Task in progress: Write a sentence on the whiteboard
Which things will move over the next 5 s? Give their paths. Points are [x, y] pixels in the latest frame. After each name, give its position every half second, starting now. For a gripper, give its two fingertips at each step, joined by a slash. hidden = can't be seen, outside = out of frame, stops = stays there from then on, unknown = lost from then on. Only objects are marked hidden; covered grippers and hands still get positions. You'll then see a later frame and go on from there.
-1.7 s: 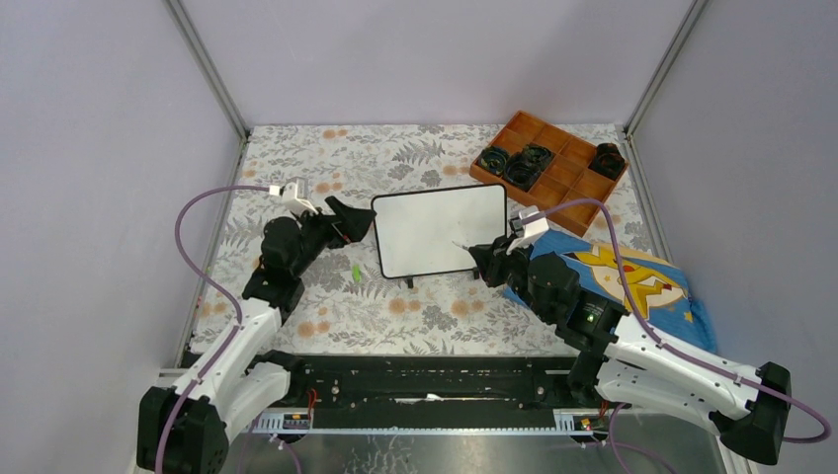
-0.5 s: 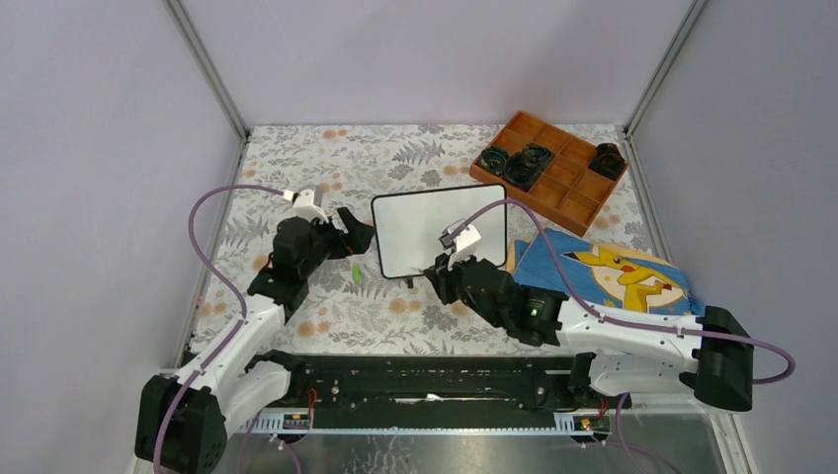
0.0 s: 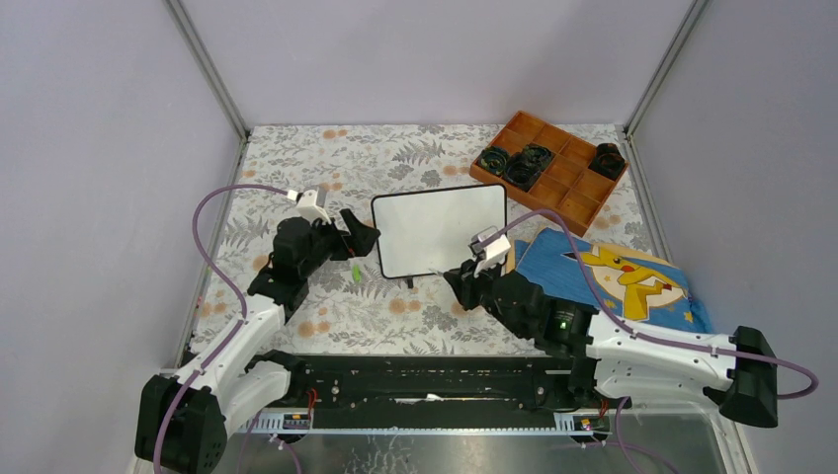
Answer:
robot's left gripper: [352, 233]/[380, 231] [356, 236]/[382, 232] [343, 235]/[365, 226] [326, 224]/[349, 205] [300, 238]/[329, 216] [311, 232]/[342, 216] [326, 218]/[349, 204] [337, 212]/[356, 204] [354, 204]/[371, 199] [366, 221]/[379, 220] [380, 234]/[389, 235]

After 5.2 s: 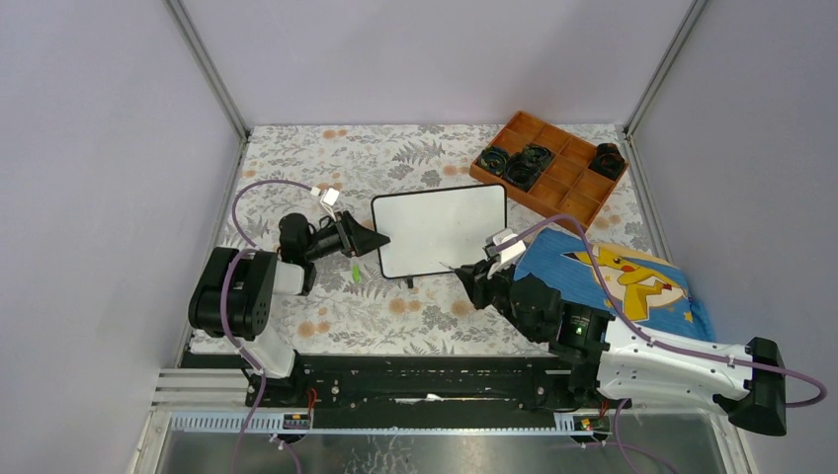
green-ink marker: [460, 271] [457, 271] [457, 271] [456, 271] [452, 269] [442, 264] [432, 258] [423, 251] [419, 241] stops
robot's right gripper: [457, 269]/[461, 267] [456, 270]/[459, 268] [455, 270]/[458, 268] [455, 270]/[458, 268] [455, 270]/[458, 268] [449, 266]/[452, 264] [434, 256]/[437, 255] [417, 249]/[421, 247] [415, 232]/[419, 231] stops

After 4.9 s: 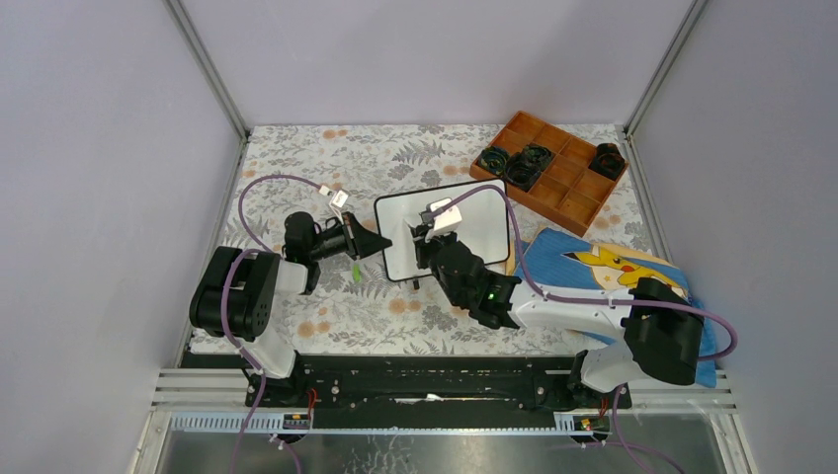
robot's right gripper: [414, 227]/[418, 226] [413, 225]/[417, 224] [408, 220]/[411, 219] [404, 226]/[407, 225] [408, 226]/[411, 225] [416, 230]/[420, 229] [412, 236]/[415, 235] [408, 237]/[412, 236] [433, 224]/[436, 223] [430, 226]/[434, 224] [424, 232]/[427, 231]

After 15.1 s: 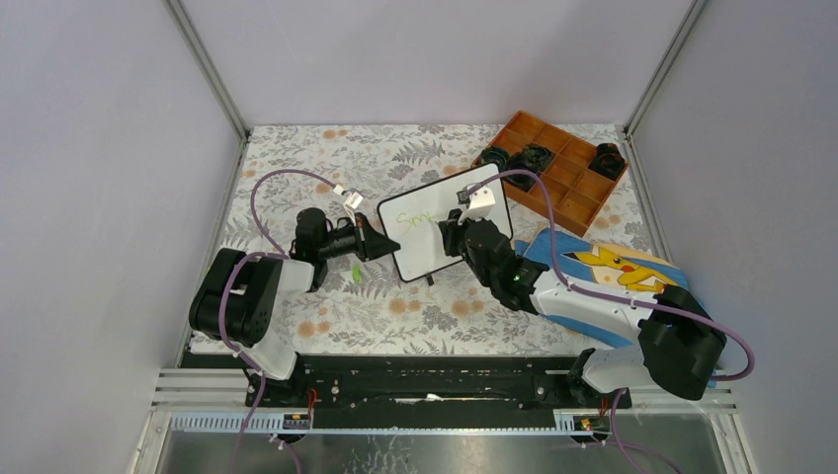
green-ink marker: [444, 225] [448, 215] [448, 210] [445, 206] [451, 216] [453, 222] [462, 217] [469, 217] [465, 226] [459, 220] [459, 215]
robot's right gripper: [442, 222]/[446, 222] [447, 220]/[450, 220] [444, 201]/[447, 201] [443, 202]/[447, 201] [448, 212]/[451, 212] [451, 220]/[454, 220] [458, 218]/[461, 218] [470, 214]/[474, 213] [462, 223]/[466, 222] [456, 216]/[460, 215] [456, 212]/[459, 212]

